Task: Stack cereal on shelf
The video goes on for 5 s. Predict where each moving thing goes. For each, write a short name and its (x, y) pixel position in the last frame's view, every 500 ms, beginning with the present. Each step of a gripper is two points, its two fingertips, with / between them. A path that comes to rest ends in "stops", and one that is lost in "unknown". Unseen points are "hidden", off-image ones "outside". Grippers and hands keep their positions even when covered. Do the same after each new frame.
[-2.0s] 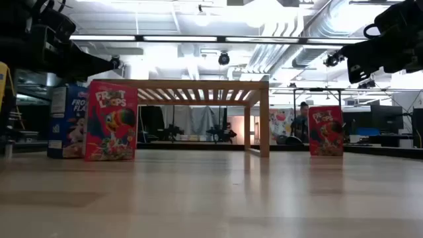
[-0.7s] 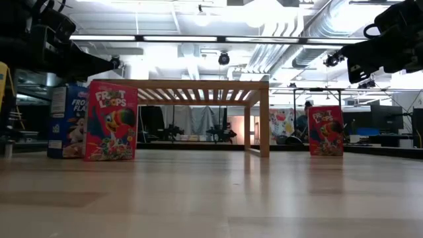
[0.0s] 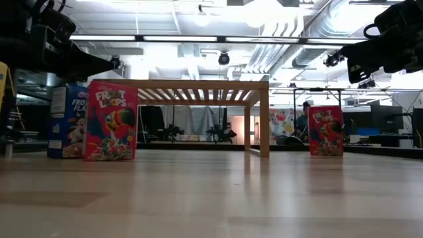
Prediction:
red Froot Loops box: (110, 121) (110, 121) (110, 121) (110, 121) (110, 121) (110, 121) (110, 121) (110, 121) (110, 121) (112, 120) (165, 24)
robot's left gripper: (114, 66)/(114, 66) (114, 66)/(114, 66) (115, 61)/(115, 61) (133, 32)/(131, 22) (141, 41)/(148, 23) (131, 73)/(136, 65) (123, 86)/(129, 79) (117, 100)/(122, 94) (112, 109)/(117, 103) (114, 106)/(118, 101) outside

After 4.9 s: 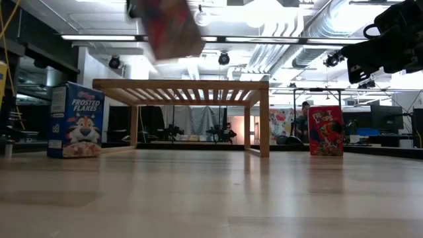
red Froot Loops box: (169, 21) (147, 34) (145, 48) (143, 61) (150, 52) (158, 38) (157, 26) (126, 32) (122, 50) (123, 52) (124, 53)
robot's left gripper: (168, 9)/outside (140, 31)/(147, 30) (149, 51)/(148, 52) (146, 57)/(142, 57) (148, 65)/(144, 66) (155, 42)/(154, 40) (153, 18)/(150, 11) (125, 29)/(121, 23) (125, 44)/(120, 40) stops

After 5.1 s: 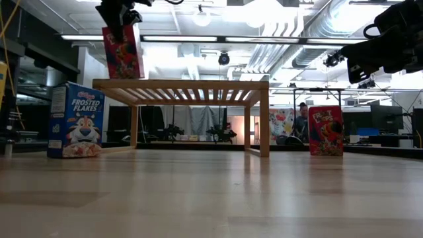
red Froot Loops box: (124, 53) (124, 54) (129, 57) stops
robot's left gripper: (127, 47)/(120, 44) (129, 47)/(123, 44) (136, 54)/(129, 53) (138, 51)/(130, 51) (143, 31)/(137, 29) outside outside outside outside outside outside
robot's right gripper: (342, 51)/(342, 51) (342, 51)/(342, 51) (342, 51)/(342, 51) (342, 51)/(342, 51) (342, 51)/(342, 51) (342, 51)/(342, 51) (342, 51)/(342, 51) outside (322, 55)/(324, 60) (325, 92)/(338, 94) (318, 102)/(328, 100)

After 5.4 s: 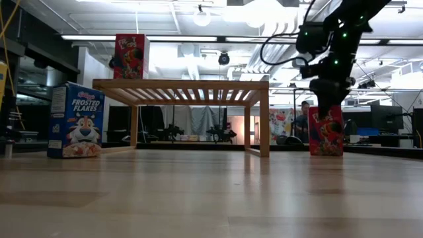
red Froot Loops box: (326, 131) (324, 123) (317, 96) (283, 25) (253, 13) (234, 14) (229, 13) (221, 16) (195, 25) (170, 34) (144, 42)
robot's left gripper: outside outside outside outside outside (226, 16)/outside (225, 16)/(226, 1) (213, 13)/(213, 6) outside (150, 26)/(152, 23) (140, 43)/(142, 39)
robot's right gripper: (320, 119)/(329, 115) (321, 119)/(327, 118) (319, 81)/(320, 84) outside/(286, 4) outside/(262, 3) outside outside outside outside outside/(271, 13) outside/(276, 10)

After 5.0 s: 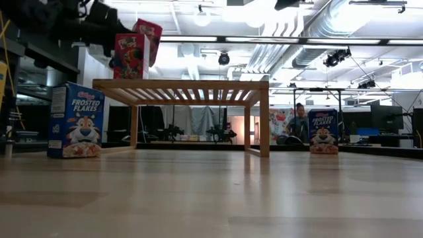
red Froot Loops box: (144, 42) (139, 52) (140, 58) hidden hidden hidden hidden hidden hidden hidden hidden
robot's left gripper: (140, 43)/(142, 39) (135, 53)/(135, 50) (137, 62)/(136, 58) (136, 64)/(135, 58) (133, 55)/(131, 46) (131, 40)/(130, 30) (136, 5)/outside outside (141, 28)/(141, 28) (125, 48)/(125, 48) (125, 55)/(125, 55)
robot's right gripper: outside/(276, 10) outside outside outside outside outside outside/(261, 2) (282, 58)/(282, 58) (288, 33)/(288, 33) stops

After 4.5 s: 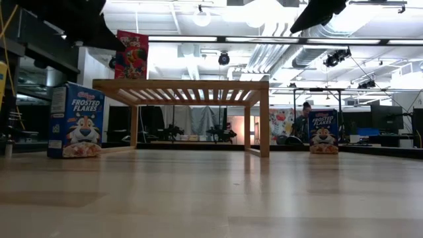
blue Frosted Flakes box: (324, 132) (324, 132) (324, 132) (324, 132) (324, 132) (324, 132) (324, 132) (323, 132) (323, 132) (325, 118) (327, 65)
robot's left gripper: (125, 48)/(125, 48) (125, 55)/(125, 55) (123, 59)/(123, 59) (128, 44)/(128, 44) outside outside outside outside stops
robot's right gripper: (290, 32)/(290, 32) (290, 32)/(290, 32) (290, 32)/(290, 32) (291, 31)/(291, 31) (294, 47)/(296, 49) (311, 92)/(322, 87) (312, 117)/(319, 109) (313, 126)/(321, 120) (318, 127)/(326, 124) (326, 118)/(330, 118) (315, 30)/(316, 40)

